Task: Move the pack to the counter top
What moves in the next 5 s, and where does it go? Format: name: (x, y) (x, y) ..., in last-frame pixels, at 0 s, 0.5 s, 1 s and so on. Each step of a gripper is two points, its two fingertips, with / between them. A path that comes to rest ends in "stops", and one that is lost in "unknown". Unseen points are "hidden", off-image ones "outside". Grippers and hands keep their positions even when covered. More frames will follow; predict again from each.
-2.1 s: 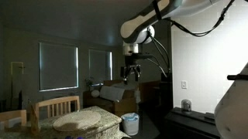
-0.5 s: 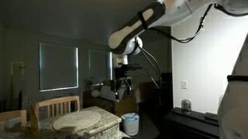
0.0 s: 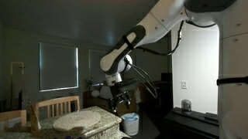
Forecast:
gripper: (129, 109)/(118, 115) (117, 122)/(106, 131) (109, 124)/(98, 135) outside outside (107, 135)/outside (109, 137)/outside outside outside (107, 137)/outside (108, 135)/(105, 137)

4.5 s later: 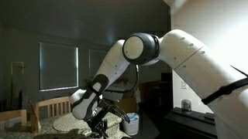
purple and clear plastic pack: hidden hidden hidden hidden hidden hidden hidden hidden (101, 123) (103, 109) (104, 104)
gripper: (107, 137)/(106, 137) (108, 136)/outside (106, 137)/outside outside outside outside outside (98, 135)/(97, 137) (101, 115)/(100, 117) (103, 100)/(102, 101) (103, 98)/(102, 99)

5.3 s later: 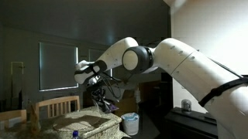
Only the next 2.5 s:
purple and clear plastic pack: (105, 106) (104, 110) (105, 119) stops
gripper: (105, 101)/(103, 102) (105, 102)/(102, 104) (107, 97)/(99, 102) (96, 99)/(86, 105) (89, 104)/(78, 111) (89, 105)/(77, 111)

